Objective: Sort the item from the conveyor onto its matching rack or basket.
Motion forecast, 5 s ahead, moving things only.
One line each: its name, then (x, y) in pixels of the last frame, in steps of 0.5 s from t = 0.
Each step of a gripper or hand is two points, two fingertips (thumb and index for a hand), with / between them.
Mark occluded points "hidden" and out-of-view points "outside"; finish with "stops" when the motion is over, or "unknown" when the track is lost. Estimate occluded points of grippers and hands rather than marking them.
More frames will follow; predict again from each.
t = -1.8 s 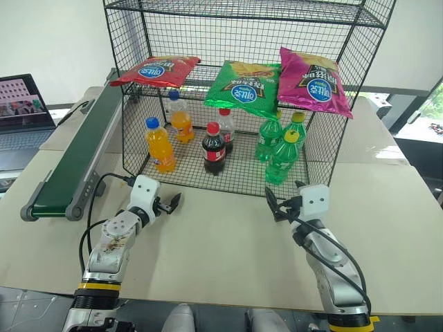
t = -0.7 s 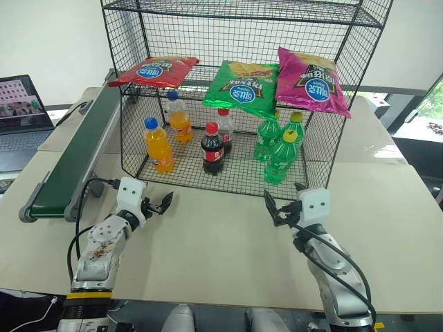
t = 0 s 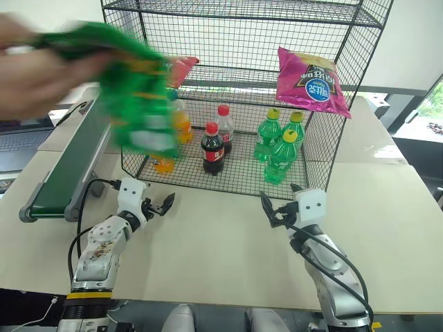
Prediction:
green chip bag: (126, 86) (91, 46) (105, 84) (95, 103) (86, 121) (72, 145) (59, 168) (45, 197) (43, 187) (127, 111) (223, 69)
left gripper: (175, 193)/(150, 184) (172, 195)/(146, 187) (167, 195)/(141, 189) (93, 199)/(79, 201) (24, 210)/(32, 234) (24, 209)/(34, 233) (24, 209)/(37, 231) (19, 214)/(26, 227) (26, 176)/(28, 184) (122, 79)/(125, 87) (219, 37)/(222, 44)
right gripper: (261, 192)/(291, 184) (258, 190)/(287, 182) (253, 184)/(282, 174) (224, 193)/(239, 167) (199, 201)/(202, 161) (196, 202)/(196, 157) (192, 202)/(190, 154) (191, 199)/(189, 150) (195, 185)/(200, 141) (222, 141)/(247, 110) (254, 107)/(296, 84)
human hand: (40, 38)/(111, 57) (73, 43)/(87, 50) (90, 82)/(94, 93) outside outside outside outside outside outside outside outside

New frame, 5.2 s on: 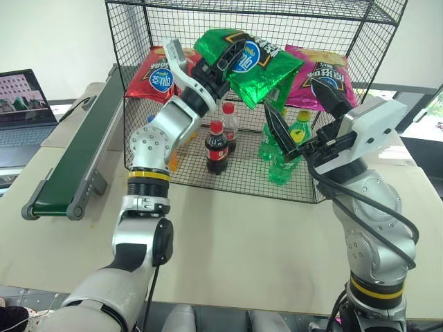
green chip bag: (251, 68) (238, 44) (238, 63) (236, 79) (236, 89) (242, 89) (247, 89) (235, 89) (227, 89) (234, 89) (235, 89)
left gripper: (244, 40)/(246, 47) (224, 7)/(227, 11) (230, 53)/(233, 59) (221, 70)/(226, 83) (216, 74)/(220, 96) (232, 67)/(229, 97) (248, 59)/(238, 99) (221, 82)/(219, 113) (201, 113)/(201, 127) (201, 144)/(200, 153) (180, 191)/(159, 184)
right gripper: (264, 100)/(311, 78) (263, 97)/(309, 74) (257, 97)/(302, 75) (259, 96)/(304, 74) (262, 95)/(308, 74) (264, 94)/(310, 74) (266, 94)/(313, 75) (263, 107)/(307, 89) (264, 132)/(304, 113) (261, 149)/(296, 130) (265, 192)/(296, 179)

